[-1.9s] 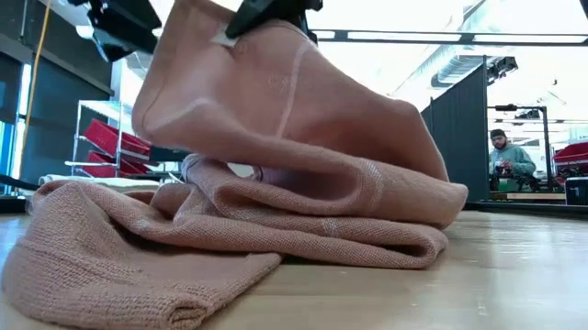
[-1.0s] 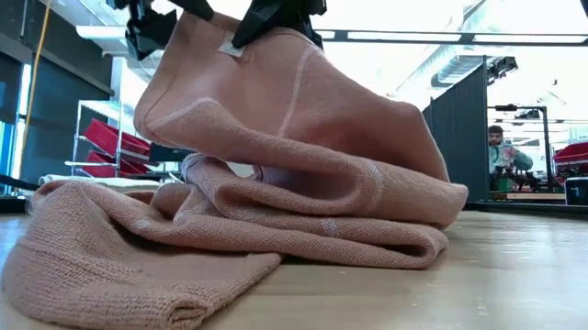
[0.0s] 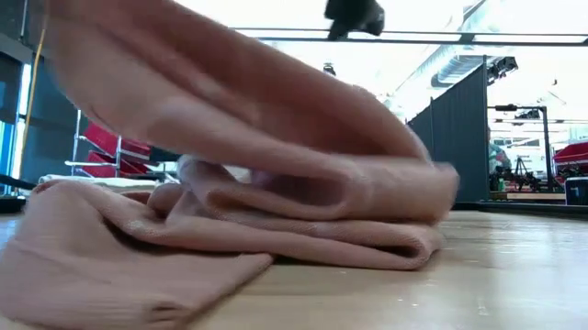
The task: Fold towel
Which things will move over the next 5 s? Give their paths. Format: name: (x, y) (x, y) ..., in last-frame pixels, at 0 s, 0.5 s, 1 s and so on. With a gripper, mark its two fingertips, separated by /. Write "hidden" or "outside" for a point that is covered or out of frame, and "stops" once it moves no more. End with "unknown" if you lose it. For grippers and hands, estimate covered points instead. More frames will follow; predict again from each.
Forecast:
pink towel with white stripes: (216, 170) (189, 177) (189, 180) (191, 182) (204, 185) (204, 185) (207, 186) (216, 188) (207, 133) (179, 101) (225, 104)
right gripper: (331, 39)/(342, 35) (332, 98)/(344, 105) (341, 144)/(359, 149) (345, 183)/(366, 183) (354, 197)/(367, 197) (363, 192)/(379, 192) (368, 197)/(380, 197) (381, 197)/(389, 197) (351, 9)/(358, 13) outside outside

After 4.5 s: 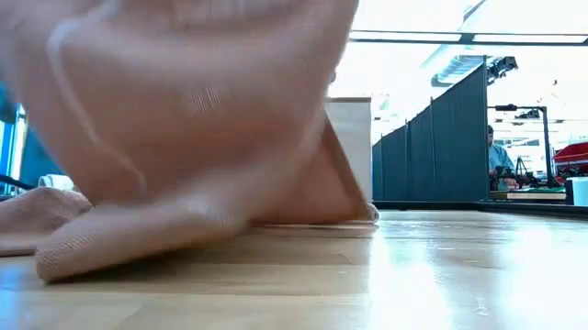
pink towel with white stripes: (179, 101) (225, 104) (271, 107) (306, 107) (300, 93) (294, 86) (298, 103) (308, 110) (287, 108) (265, 107) (257, 101)

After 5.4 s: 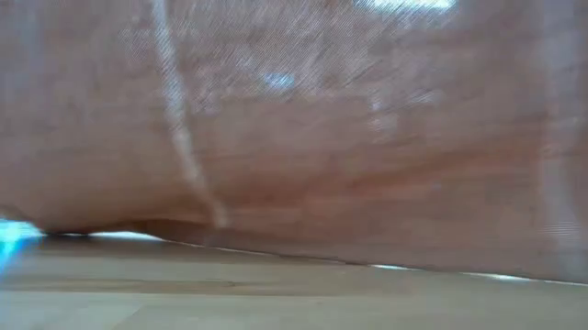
pink towel with white stripes: (294, 82) (294, 119) (294, 128) (288, 140) (275, 132) (249, 97) (305, 77) (316, 84) (294, 108) (294, 134) (294, 160)

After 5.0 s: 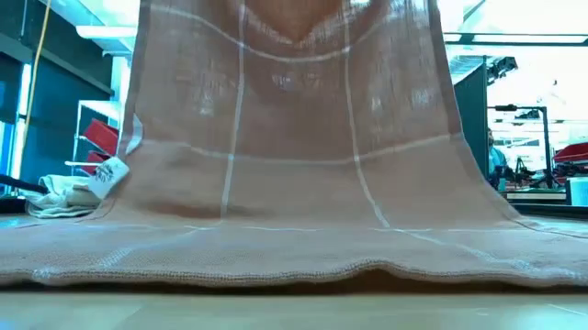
pink towel with white stripes: (294, 160) (294, 174) (289, 183) (292, 183) (293, 180) (293, 177) (294, 174) (292, 197) (290, 220) (289, 234) (289, 234)
left gripper: outside outside (164, 43)/(159, 46) (185, 42)/(180, 46) (129, 41)/(124, 45) (73, 40)/(67, 43) (17, 39)/(11, 42) (14, 70)/(7, 68) (12, 102)/(3, 94) outside (165, 29)/(176, 11)
right gripper: outside outside (427, 13)/(431, 16) (435, 10)/(438, 14) (486, 28)/(488, 31) (537, 45)/(538, 49) (586, 62)/(586, 66) (549, 53)/(553, 53) (510, 44)/(517, 40) outside (462, 73)/(471, 68)

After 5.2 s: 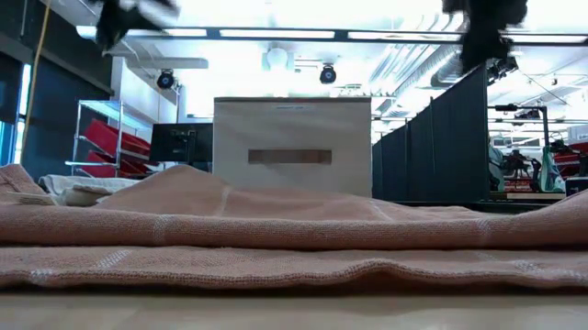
pink towel with white stripes: (289, 234) (289, 234) (289, 234) (289, 235) (289, 236) (293, 236) (317, 227) (335, 222) (335, 224) (328, 209) (320, 194)
left gripper: (165, 29)/(176, 11) (152, 121)/(162, 101) (153, 131)/(161, 119) (143, 186)/(158, 182) (129, 199)/(145, 196) (136, 201)/(144, 199) (154, 159)/(160, 157) (156, 138)/(162, 136) (167, 191)/(175, 188) (152, 163)/(159, 161) (137, 136)/(144, 134)
right gripper: (462, 73)/(471, 68) (447, 177)/(457, 171) (433, 195)/(439, 188) (434, 196)/(435, 187) (439, 200)/(450, 195) (434, 213)/(441, 212) (441, 155)/(447, 156) (455, 127)/(461, 129) (455, 137)/(461, 138) (469, 123)/(476, 124) (482, 109)/(490, 110)

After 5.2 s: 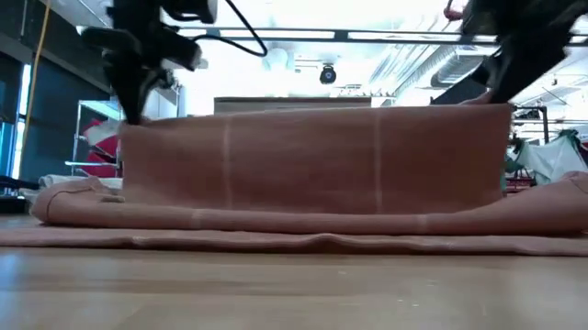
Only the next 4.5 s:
pink towel with white stripes: (317, 188) (317, 206) (321, 214) (318, 228) (317, 231) (317, 231) (317, 231) (347, 208) (285, 183) (220, 205)
left gripper: (131, 125)/(138, 124) (51, 123)/(58, 121) (8, 162)/(10, 160) (0, 126)/(0, 118) (31, 127)/(48, 131) (19, 168)/(40, 170) (0, 207)/(15, 204) (17, 216)/(37, 212) (61, 215)/(81, 211) (61, 215)/(81, 211)
right gripper: (488, 104)/(496, 105) (581, 123)/(586, 123) (586, 166)/(586, 166) outside (586, 156)/(586, 151) (586, 183)/(586, 181) (586, 211)/(586, 211) (499, 92)/(506, 97) (257, 57)/(262, 63) (163, 69)/(191, 95)

